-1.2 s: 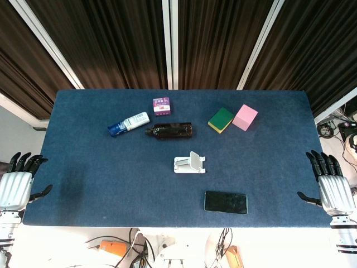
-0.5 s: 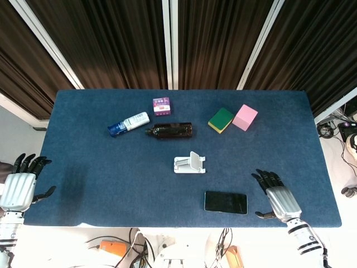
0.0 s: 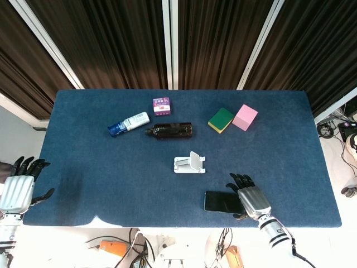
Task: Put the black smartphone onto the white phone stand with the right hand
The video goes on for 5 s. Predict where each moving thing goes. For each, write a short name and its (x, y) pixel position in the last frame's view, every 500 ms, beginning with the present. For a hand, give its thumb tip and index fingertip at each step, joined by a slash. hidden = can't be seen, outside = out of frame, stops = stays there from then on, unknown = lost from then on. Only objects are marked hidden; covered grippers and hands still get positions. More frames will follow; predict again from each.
black smartphone: (226, 203) (226, 202) (224, 200) (222, 195) (218, 187) (209, 167) (198, 156) (193, 155) (191, 155) stops
right robot hand: (233, 216)/(226, 185) (220, 215)/(213, 187) (216, 211)/(212, 188) (213, 206)/(209, 182) (211, 198)/(206, 174) (203, 179)/(197, 154) (193, 168)/(188, 143) (189, 167)/(184, 142) (187, 167)/(184, 142) stops

